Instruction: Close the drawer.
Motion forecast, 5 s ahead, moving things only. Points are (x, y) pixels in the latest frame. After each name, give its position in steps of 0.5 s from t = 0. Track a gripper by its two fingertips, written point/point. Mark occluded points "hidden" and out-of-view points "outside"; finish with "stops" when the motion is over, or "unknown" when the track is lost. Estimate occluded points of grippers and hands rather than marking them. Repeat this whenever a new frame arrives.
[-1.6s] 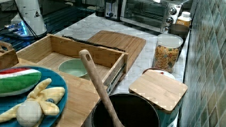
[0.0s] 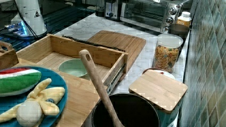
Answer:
wooden drawer with black handle: (72, 62) (72, 62) (72, 62) (72, 62) (72, 62) (68, 66) (63, 71) (58, 75) (48, 85) stops
black robot gripper: outside outside (116, 24)/(118, 24) (111, 33)/(114, 33) (107, 41)/(110, 42) (99, 47)/(102, 47) (92, 52)/(95, 52) (84, 57)/(87, 58) (68, 74)/(72, 75) stops

